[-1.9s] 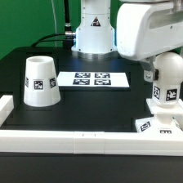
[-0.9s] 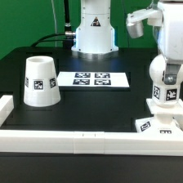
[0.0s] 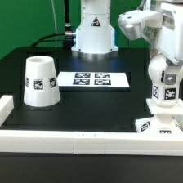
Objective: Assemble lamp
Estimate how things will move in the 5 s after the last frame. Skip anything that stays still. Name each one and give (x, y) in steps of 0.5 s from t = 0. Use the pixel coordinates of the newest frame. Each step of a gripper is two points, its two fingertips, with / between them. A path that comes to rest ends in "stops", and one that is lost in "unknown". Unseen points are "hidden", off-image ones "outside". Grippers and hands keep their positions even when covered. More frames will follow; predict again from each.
white lamp bulb: (166, 77) (166, 78) (166, 78) (166, 79) (167, 80) (167, 80) (169, 80) stops
gripper: (167, 82)/(156, 71) (160, 82)/(161, 70) (153, 81)/(169, 71) (150, 79)/(176, 73) (150, 78)/outside (151, 77)/outside (160, 74)/outside (161, 74)/outside (156, 73)/outside (152, 76)/outside (152, 78)/outside

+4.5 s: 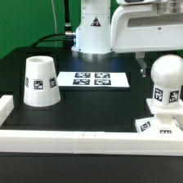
white lamp bulb: (169, 80) (169, 80) (168, 80) (168, 80) (168, 80) (168, 80) (169, 80) (166, 80) (164, 80) (165, 80) (168, 80)
gripper: (152, 76)/outside (152, 78)/outside (156, 80)/(181, 71) (168, 81)/(176, 71) outside/(173, 73) outside/(165, 73) (181, 85)/(163, 74) (175, 85)/(161, 74) (167, 85)/(166, 75) (162, 84)/(171, 75) (157, 82)/outside

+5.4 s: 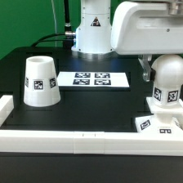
white lamp bulb: (168, 79) (167, 79) (165, 79) stops
white lamp base: (162, 120) (162, 120) (160, 120) (158, 119) stops
gripper: (154, 80)/outside (149, 78)/outside (149, 77)/(181, 83) (148, 75)/(181, 84) (149, 65)/outside (123, 58)/(160, 60) (113, 57)/(149, 58) (60, 49)/(94, 49) (62, 50)/(95, 49) (47, 52)/(79, 51) (44, 64)/(75, 62)

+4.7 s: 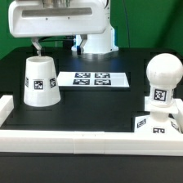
white lamp base: (159, 120) (159, 120) (159, 120) (159, 120) (159, 120) (159, 120) (159, 120) (159, 120) (159, 120) (157, 119) (155, 119)
white lamp shade: (41, 82) (42, 82) (43, 82) (45, 81) (56, 80) (89, 49) (102, 29) (117, 25) (166, 27) (163, 46) (160, 65)
gripper: (45, 57)/(76, 56) (44, 67)/(74, 65) (52, 67)/(68, 66) (59, 66)/(61, 66) (68, 66)/(70, 66) (106, 30)/(109, 29) (117, 4)/(119, 3) outside outside (181, 29)/outside (176, 44)/(178, 43)

